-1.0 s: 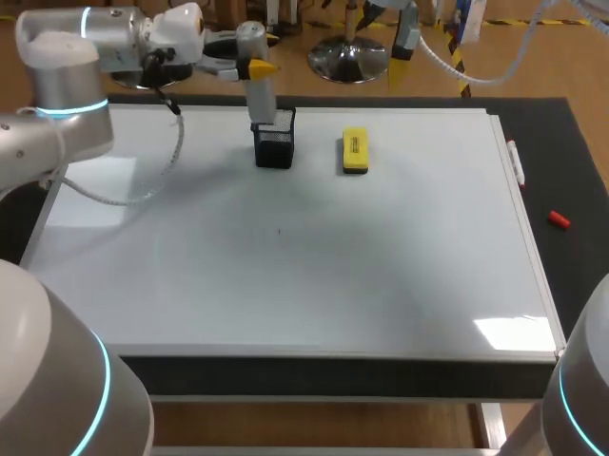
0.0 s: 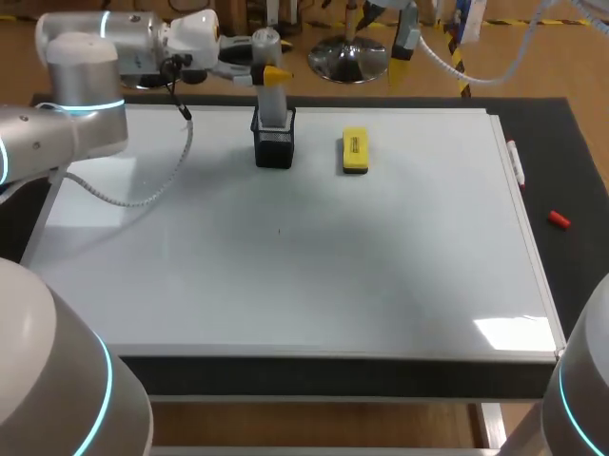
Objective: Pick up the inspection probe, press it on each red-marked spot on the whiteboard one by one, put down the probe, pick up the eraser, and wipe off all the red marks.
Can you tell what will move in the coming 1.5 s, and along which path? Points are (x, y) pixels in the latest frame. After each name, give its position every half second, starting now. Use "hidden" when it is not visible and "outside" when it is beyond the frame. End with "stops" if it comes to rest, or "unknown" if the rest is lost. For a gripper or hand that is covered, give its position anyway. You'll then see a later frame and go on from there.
gray cylindrical inspection probe: (270, 80) (272, 94) (274, 106) (274, 111)
robot's left gripper: (285, 58) (287, 72) (289, 88) (289, 91)

